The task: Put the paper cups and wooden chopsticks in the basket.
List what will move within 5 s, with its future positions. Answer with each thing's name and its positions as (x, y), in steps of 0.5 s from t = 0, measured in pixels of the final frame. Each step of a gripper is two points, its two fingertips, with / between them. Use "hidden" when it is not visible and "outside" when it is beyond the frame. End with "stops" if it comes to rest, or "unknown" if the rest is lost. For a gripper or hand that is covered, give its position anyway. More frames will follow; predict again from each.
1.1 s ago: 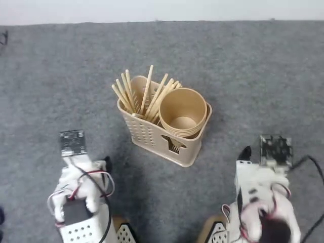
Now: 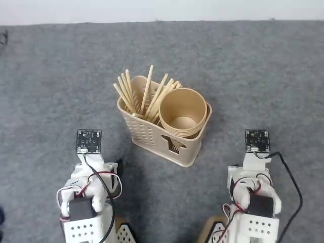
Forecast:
left gripper: (119, 160)/(121, 159) (119, 160)/(121, 159) (126, 161)/(128, 160) stops
right gripper: (235, 166)/(237, 165) (221, 166)/(224, 165) (227, 165)/(230, 165) stops

